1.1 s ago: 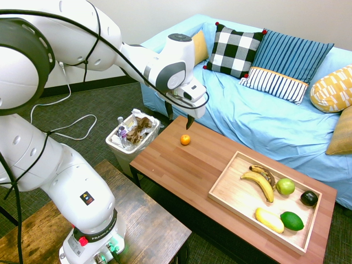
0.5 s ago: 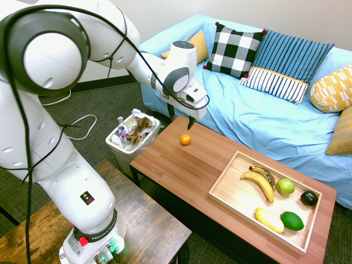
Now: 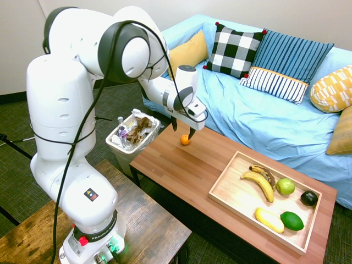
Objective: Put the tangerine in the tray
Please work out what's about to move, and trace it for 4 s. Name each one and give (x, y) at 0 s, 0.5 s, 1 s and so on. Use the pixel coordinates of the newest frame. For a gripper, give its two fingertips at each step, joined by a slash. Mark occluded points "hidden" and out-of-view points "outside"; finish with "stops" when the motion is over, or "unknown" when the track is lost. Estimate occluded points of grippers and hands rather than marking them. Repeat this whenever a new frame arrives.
orange tangerine: (185, 140) (185, 140) (185, 140) (185, 140) (185, 139) (194, 137) (221, 143) (233, 170) (237, 189)
gripper: (190, 138)/(177, 130) (191, 140)/(179, 133) (190, 143)/(179, 135) (191, 144)/(180, 136) (190, 143)/(182, 137) (193, 134)/(188, 130) (224, 146)/(219, 140) (237, 181)/(233, 173) (240, 195)/(236, 187)

